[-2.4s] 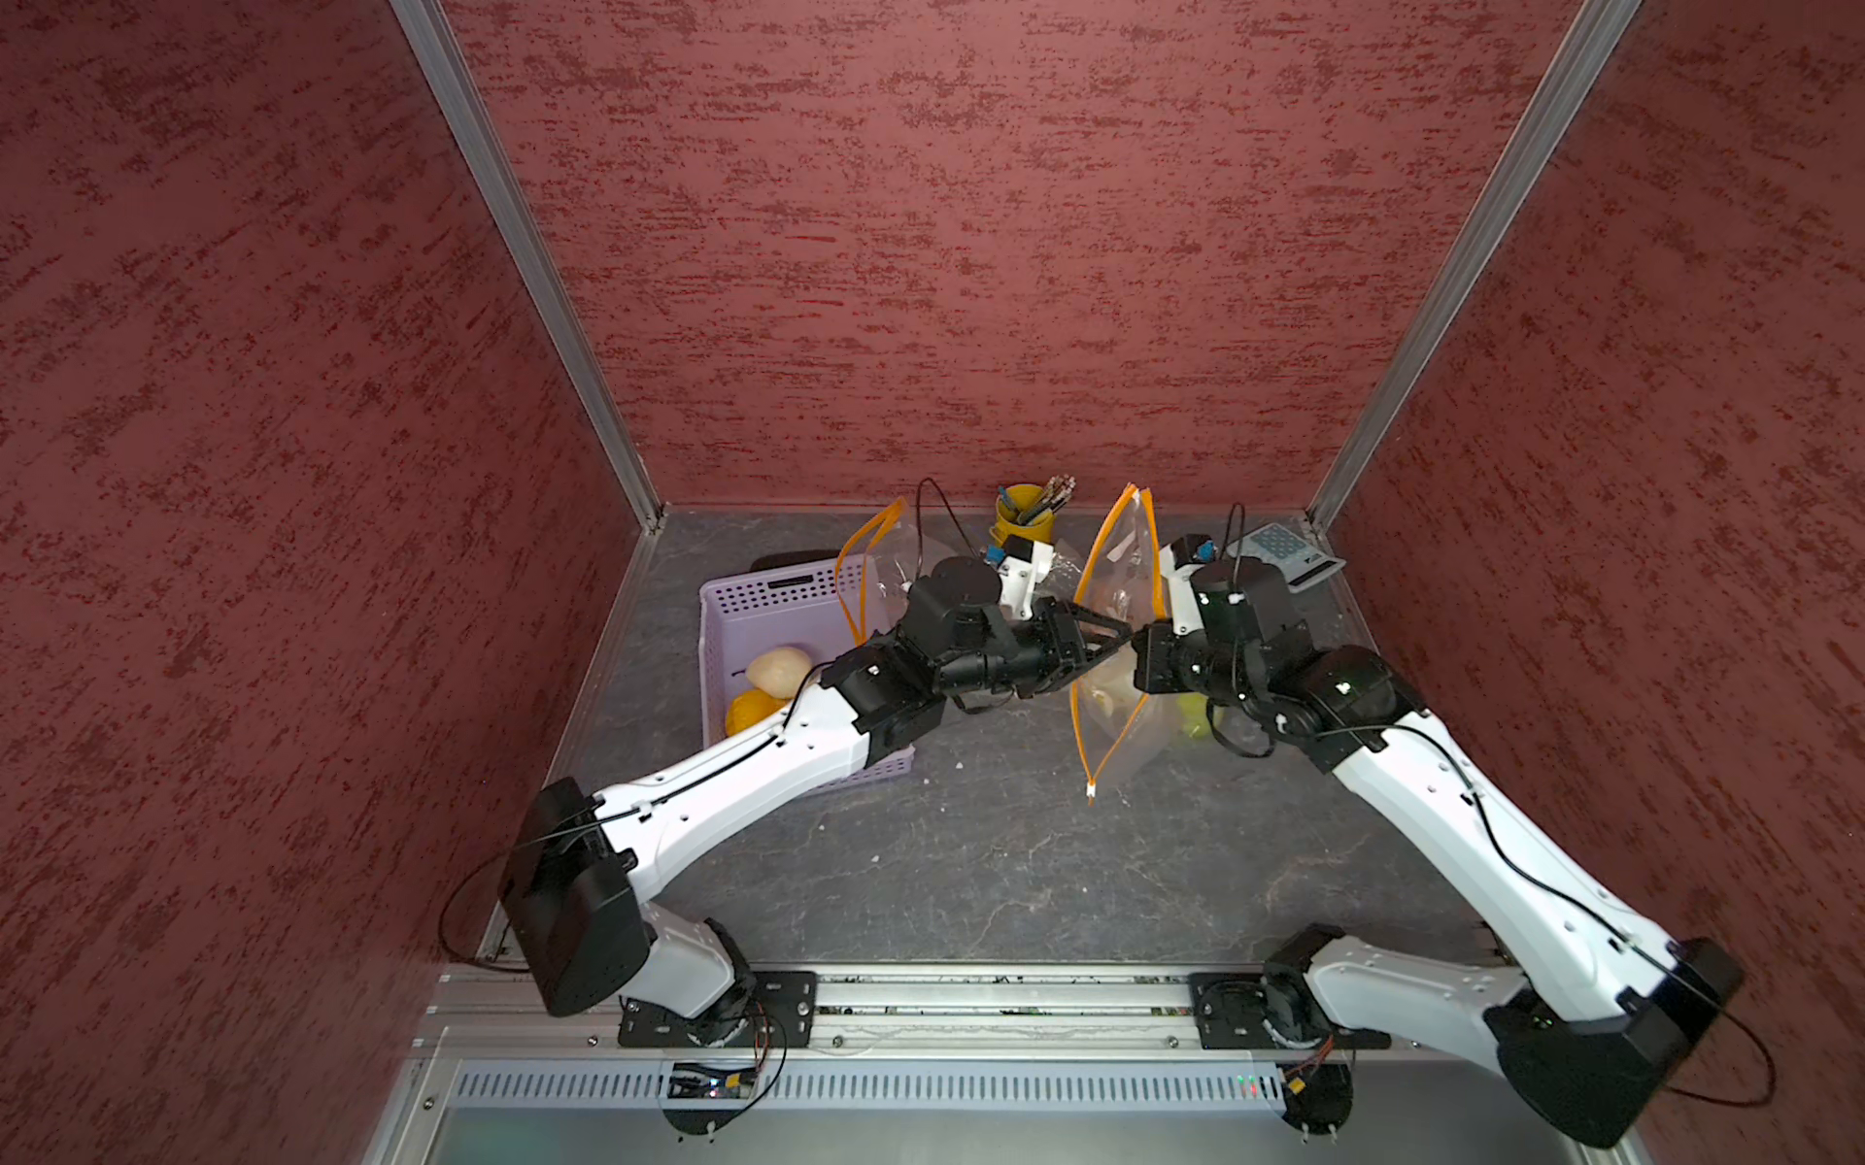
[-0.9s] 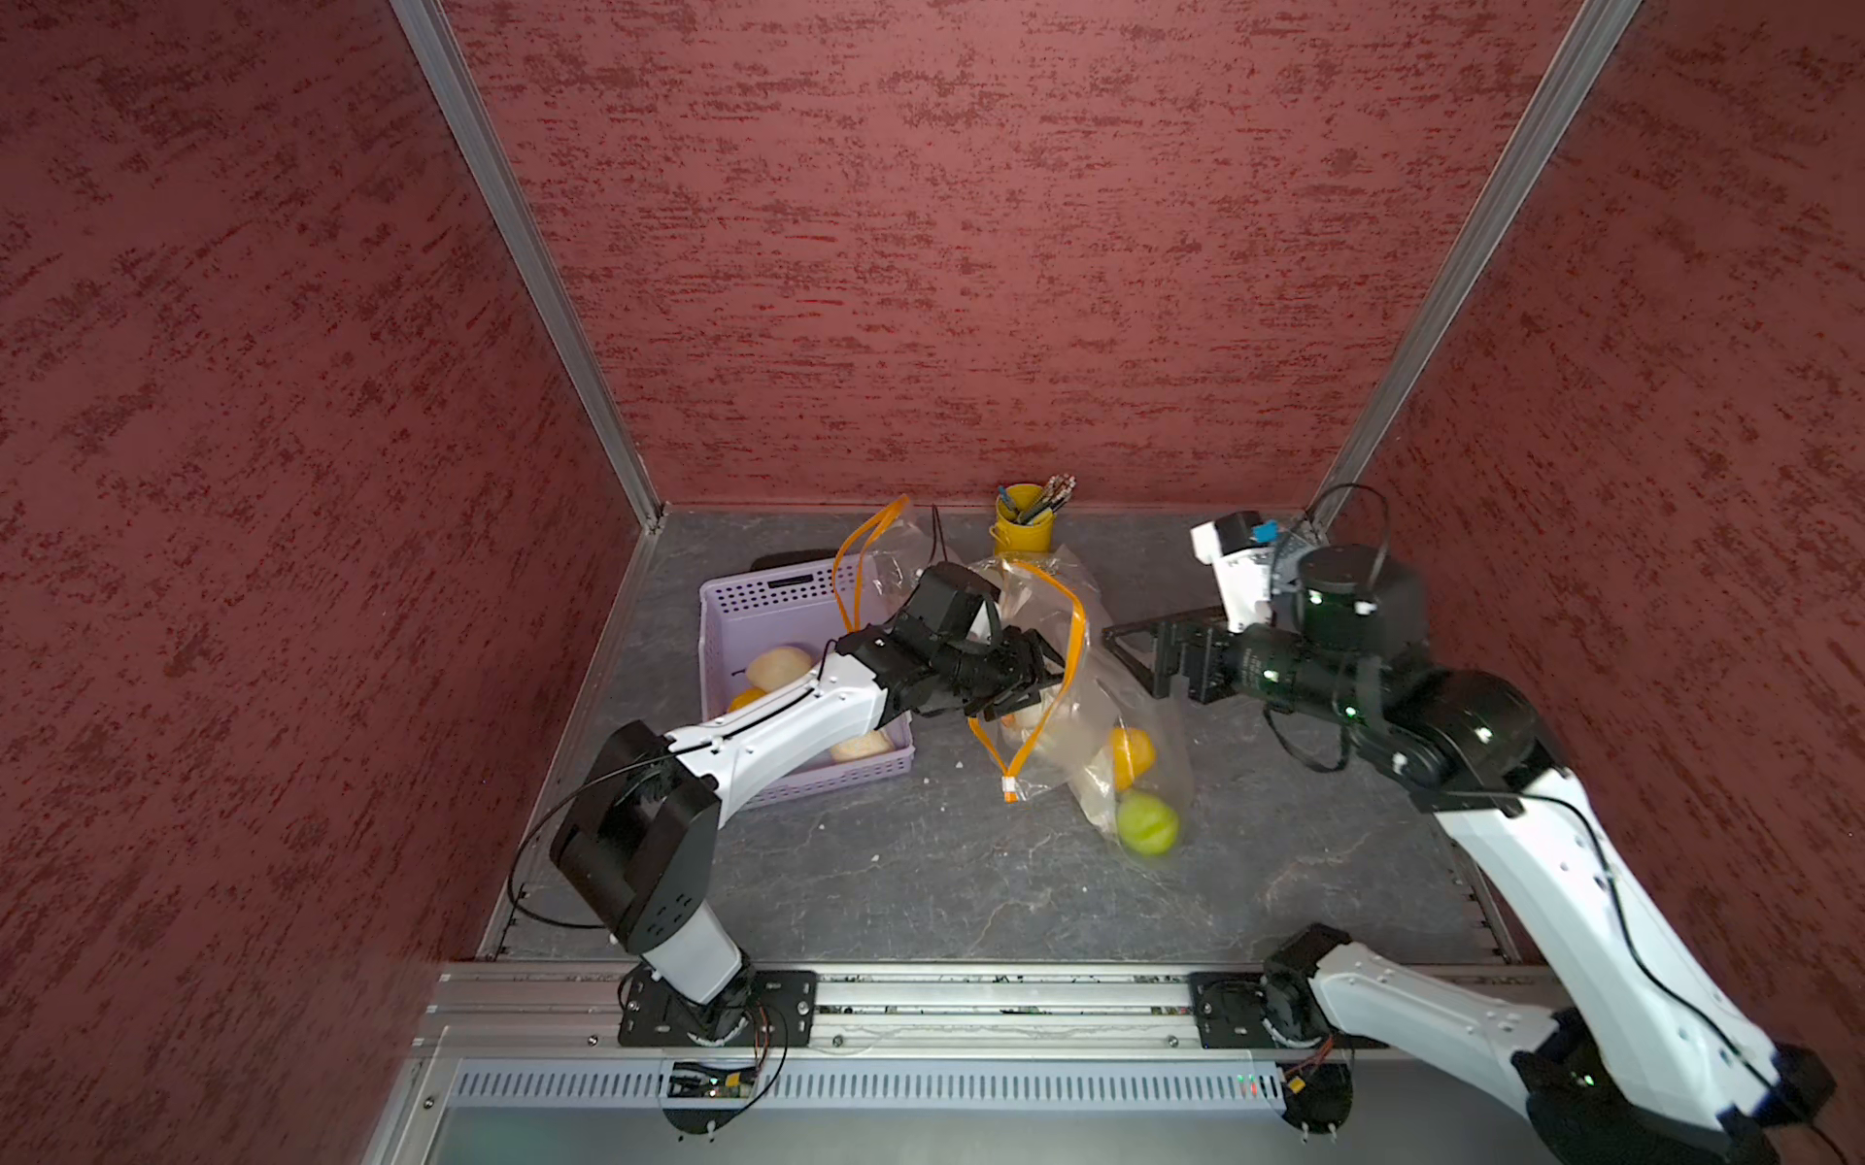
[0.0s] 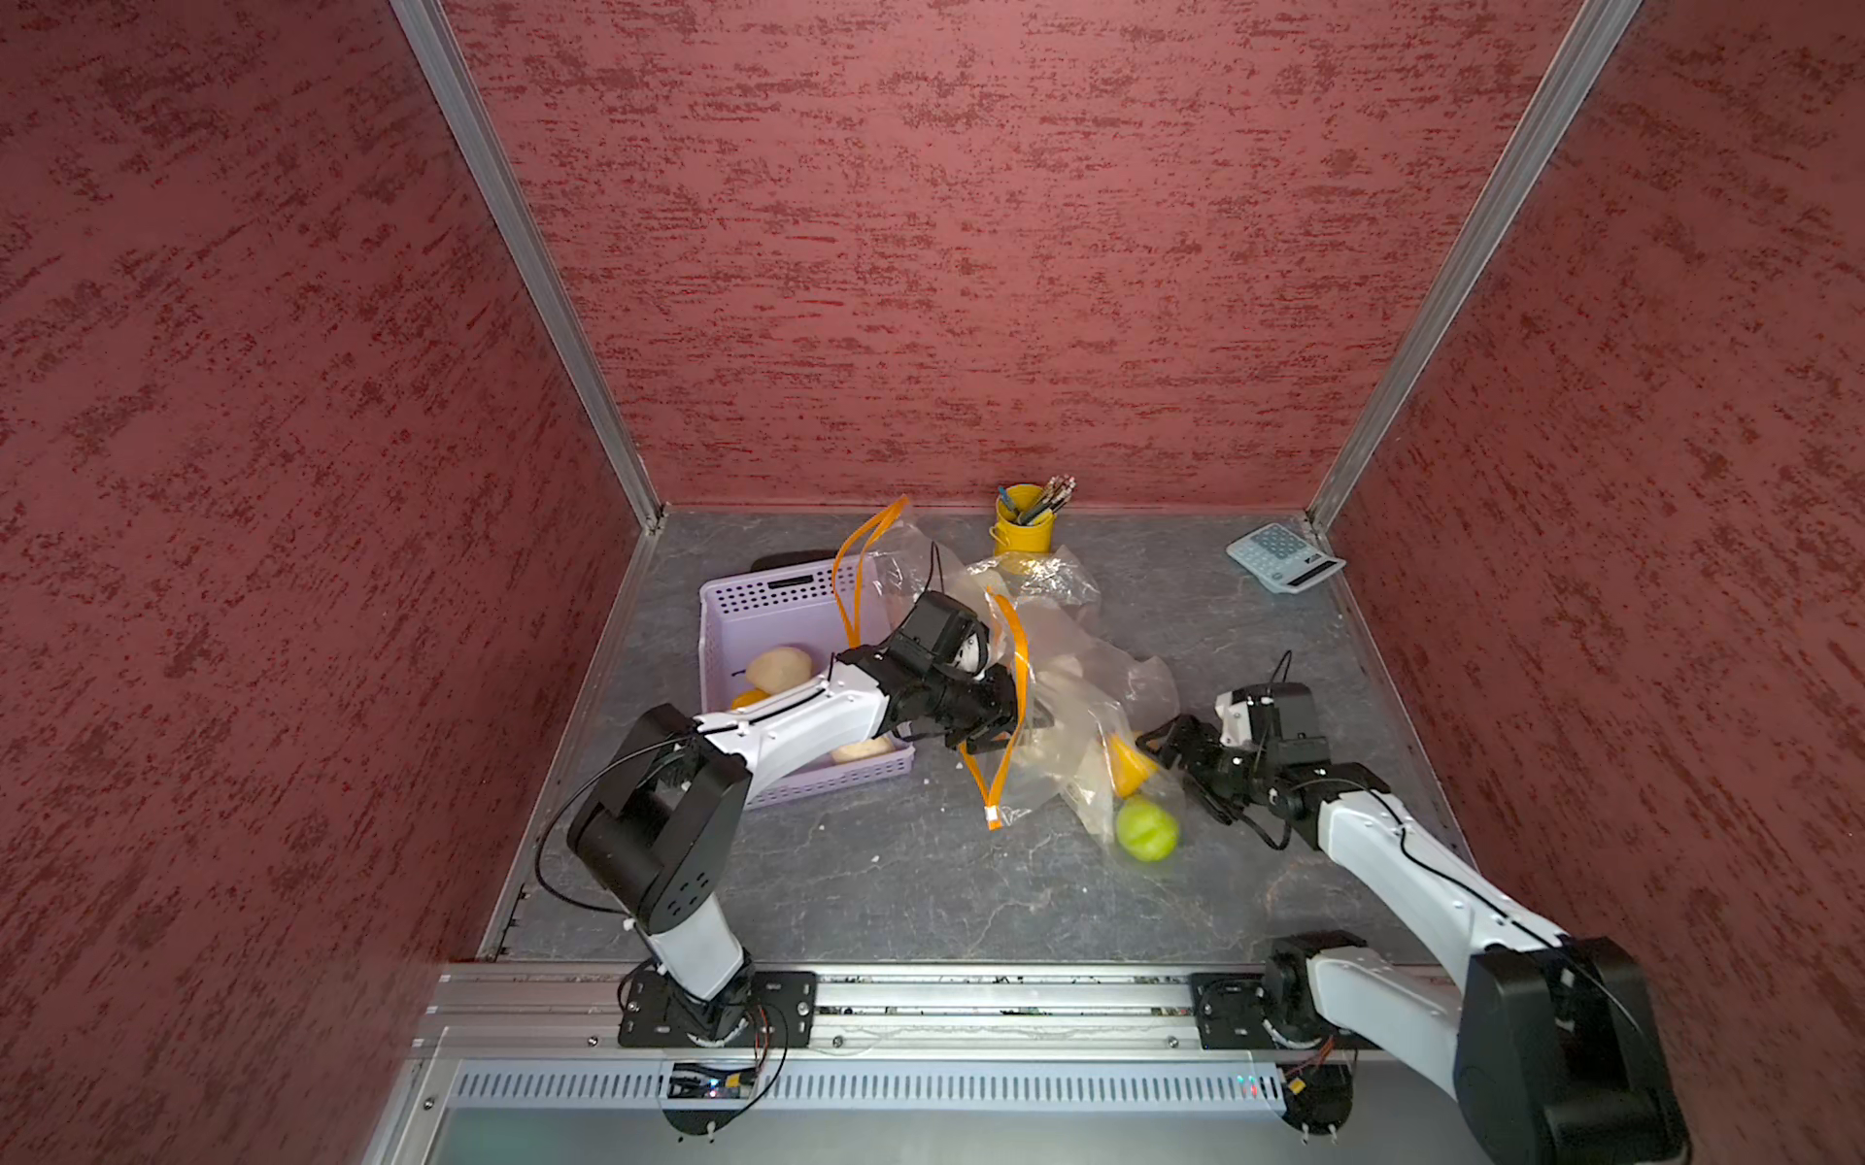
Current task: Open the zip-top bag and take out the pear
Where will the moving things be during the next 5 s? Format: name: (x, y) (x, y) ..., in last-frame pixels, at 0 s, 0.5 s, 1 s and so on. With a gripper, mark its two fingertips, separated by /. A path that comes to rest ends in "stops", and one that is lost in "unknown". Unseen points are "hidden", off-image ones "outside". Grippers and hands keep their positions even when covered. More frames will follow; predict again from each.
clear zip-top bag with orange zipper: (1067, 719) (1069, 728) (1104, 673) (1103, 686) (1119, 679) (1154, 699) (1154, 737) (1166, 733) (1174, 719) (1177, 698) (1180, 688)
green pear: (1148, 830) (1148, 818) (1227, 716) (1224, 722) (1240, 714) (1242, 740) (1221, 769) (1223, 767) (1217, 751) (1206, 727) (1181, 718)
yellow-orange pear: (1128, 766) (1122, 746) (1169, 641) (1163, 649) (1198, 651) (1232, 685) (1209, 702) (1211, 702) (1222, 691) (1237, 673) (1231, 670)
robot's left gripper: (1026, 739)/(1052, 723) (1018, 749)/(1044, 732) (1025, 731)/(1056, 708) (1021, 736)/(1054, 708) (1046, 728)/(1059, 708) (1061, 737)/(1076, 710) (1012, 822)/(1053, 793) (1027, 878)/(1068, 842) (1080, 852)/(1111, 817) (1101, 816)/(1102, 815) (1046, 825)/(1046, 824)
robot's right gripper: (1140, 742)/(1176, 779) (1145, 744)/(1145, 744) (1185, 636)/(1186, 636) (1172, 638)/(1173, 638) (1212, 640)/(1212, 640) (1236, 642)/(1237, 642) (1238, 670)/(1239, 670) (1240, 670)/(1240, 670) (1244, 671)/(1245, 671) (1249, 668)/(1250, 668) (1307, 598)/(1308, 598)

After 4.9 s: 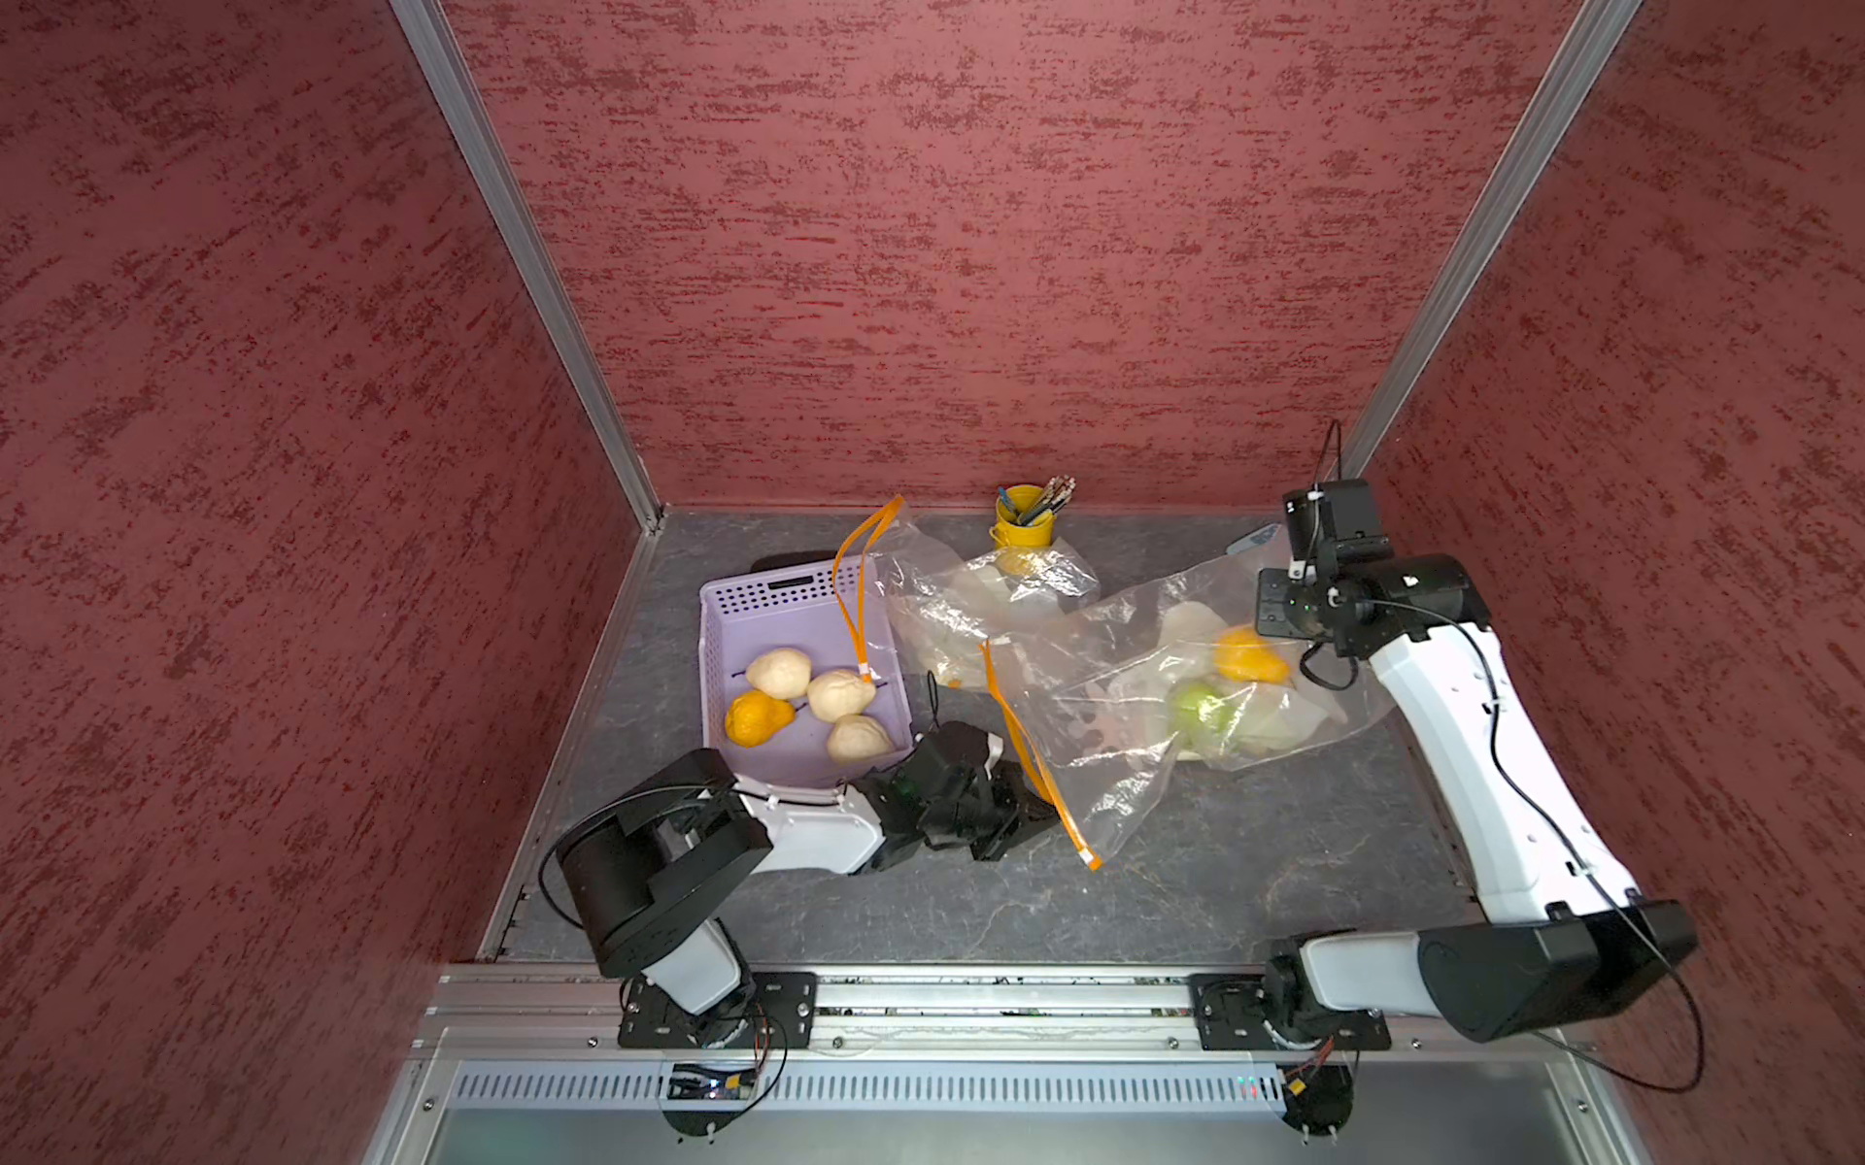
clear zip-top bag with orange zipper: (1180, 682) (1179, 714) (1178, 740) (1185, 745) (1193, 753) (1190, 757) (1194, 757) (1197, 752) (1182, 746) stops
green pear: (1198, 708) (1115, 761) (1051, 804) (1057, 805) (1055, 809) (1056, 814) (1065, 817) (1081, 814) (1078, 819) (1075, 821) (1067, 769)
yellow-orange pear: (1250, 658) (1155, 715) (1081, 760) (1098, 759) (1118, 765) (1124, 766) stops
robot's left gripper: (1059, 816)/(1059, 815) (1017, 834)/(1039, 813) (1012, 806)/(1036, 785) (992, 791)/(1012, 776) (1004, 798)/(1030, 787) (1028, 814)/(1063, 805) (1027, 816)/(1082, 811) (1048, 804)/(1109, 806) (1047, 818)/(1106, 826) (1057, 822)/(1102, 830) (1026, 792)/(1071, 796)
robot's right gripper: (1299, 605)/(1300, 605) (1303, 627)/(1304, 627) (1282, 672)/(1285, 672) (1245, 664)/(1320, 674) (1227, 616)/(1296, 630) (1157, 720)/(1202, 737) (1150, 724)/(1195, 740) (1145, 731)/(1189, 748) (1135, 736)/(1172, 755) stops

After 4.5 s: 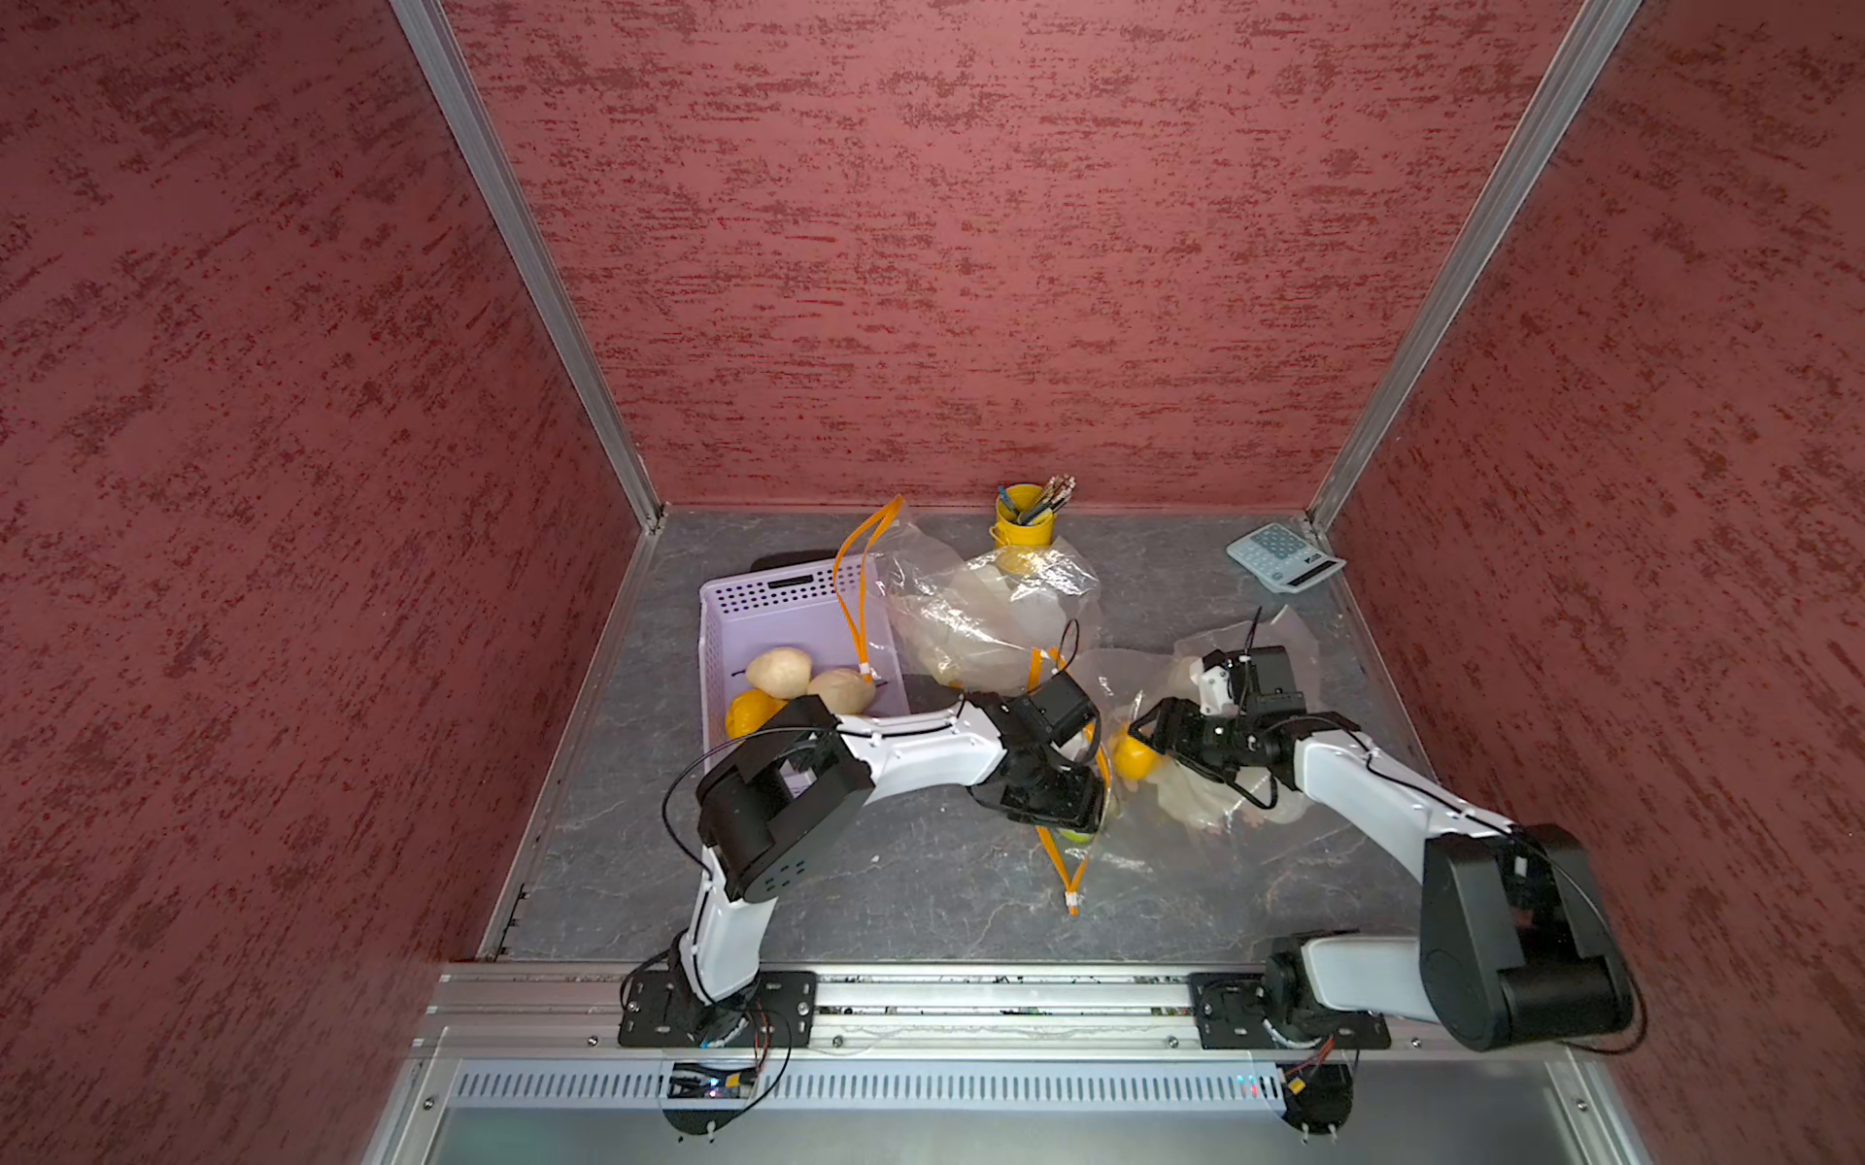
green pear: (1075, 821) (1067, 769) (863, 679) hidden hidden hidden (790, 743) (790, 743) (790, 743) hidden hidden
yellow-orange pear: (1137, 754) (1137, 760) (1137, 757) (1139, 757) (1139, 757) (1138, 758) (1124, 765) (1103, 776) (1090, 773) (1034, 748) (923, 700)
robot's left gripper: (1057, 822)/(1102, 830) (1026, 792)/(1072, 796) (839, 720)/(885, 705) (779, 724)/(839, 698) (936, 739)/(984, 729) (1038, 763)/(1082, 752) (1066, 783)/(1120, 770) (1075, 797)/(1129, 780) (1075, 788)/(1117, 777) (1047, 752)/(1088, 746) (866, 703)/(904, 685)
robot's right gripper: (1134, 731)/(1169, 749) (1137, 737)/(1173, 756) (1140, 738)/(1187, 762) (1145, 733)/(1196, 755) (1164, 727)/(1214, 751) (1162, 736)/(1180, 747) (1155, 745)/(1164, 752) (1135, 754)/(1139, 756) (1125, 758)/(1127, 759) (1127, 722)/(1151, 736) (1132, 651)/(1173, 677)

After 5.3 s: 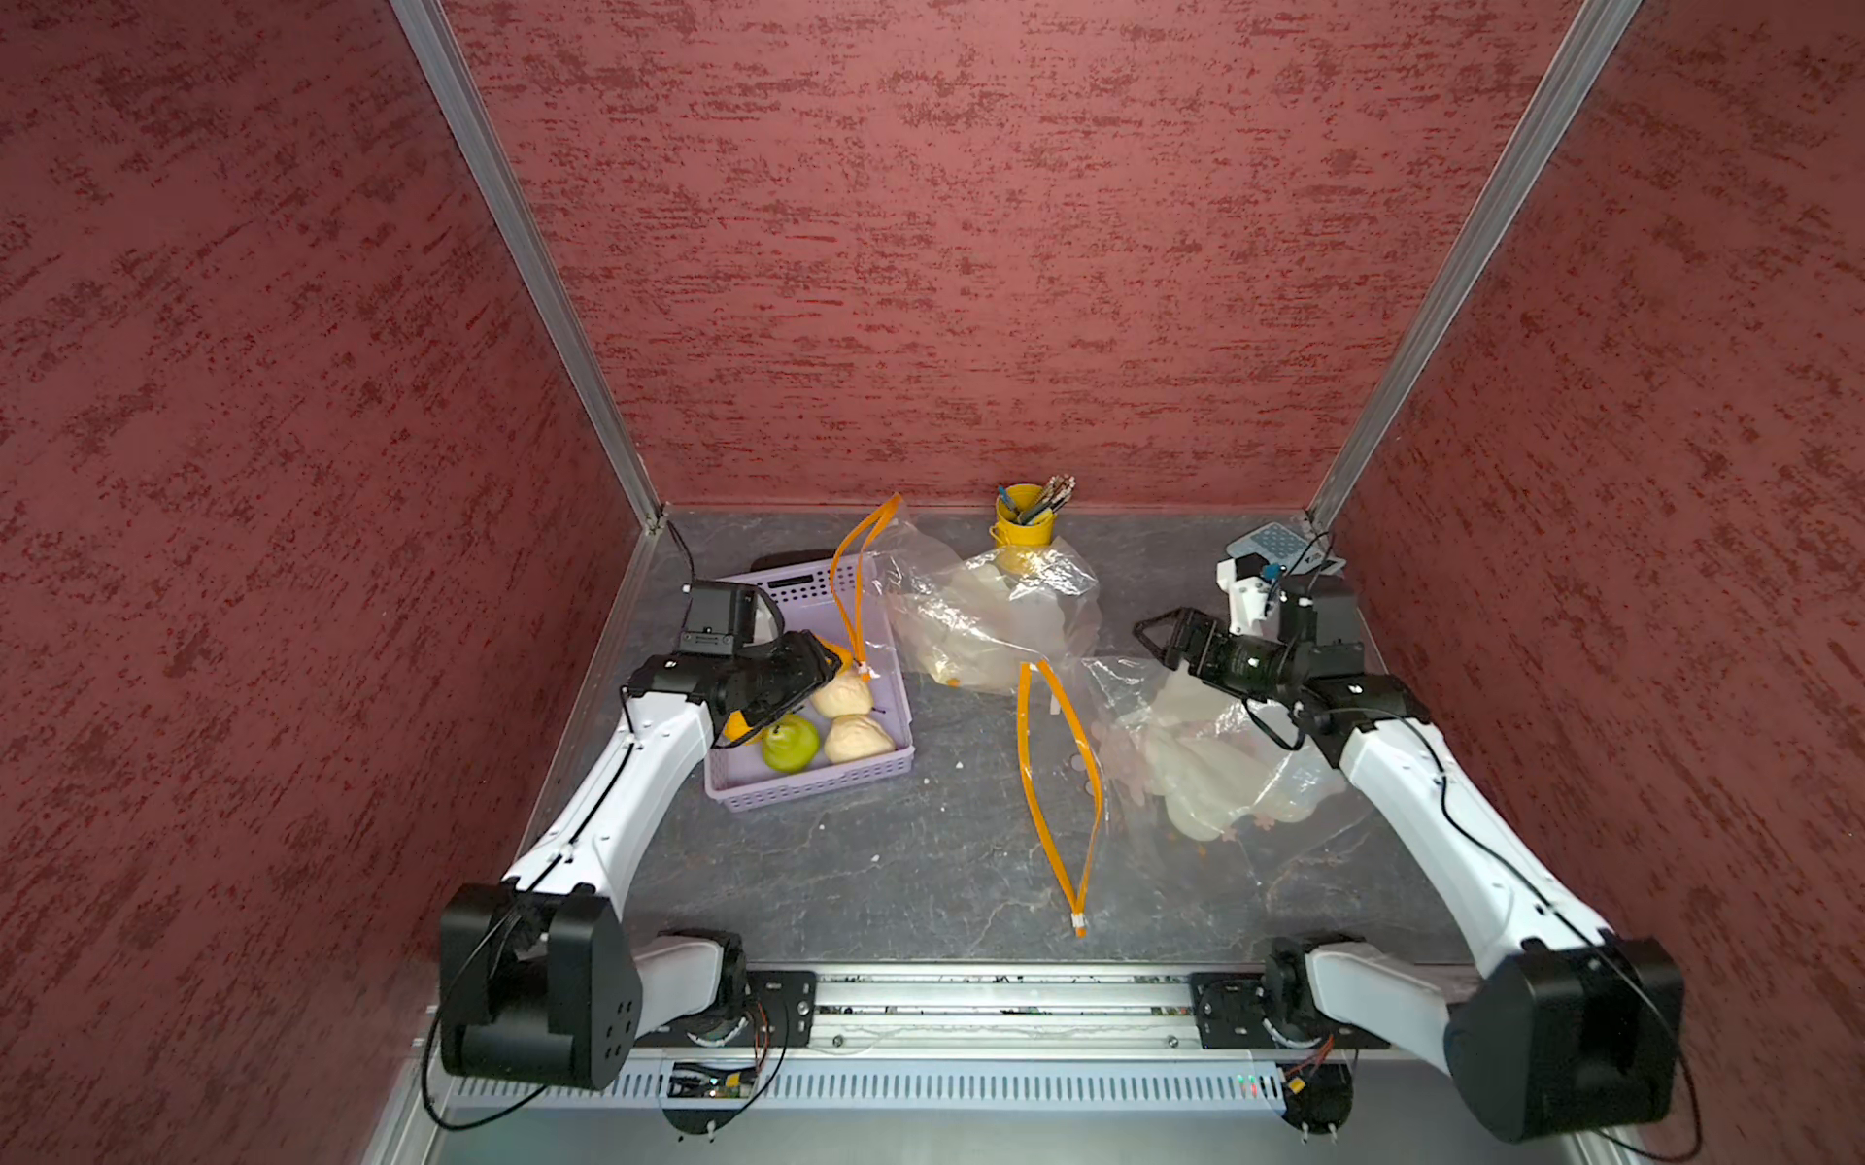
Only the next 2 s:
green pear: (790, 743) (790, 743) (790, 743) (807, 720) (824, 698)
yellow-orange pear: (830, 658) (816, 612) stops
robot's left gripper: (804, 688)/(839, 663) (768, 621)/(822, 581) (682, 694)/(751, 658) (676, 702)/(751, 677) (709, 650)/(779, 637)
robot's right gripper: (1136, 628)/(1180, 648) (1136, 651)/(1185, 659) (1164, 676)/(1236, 676) (1175, 674)/(1250, 672) (1220, 634)/(1292, 646)

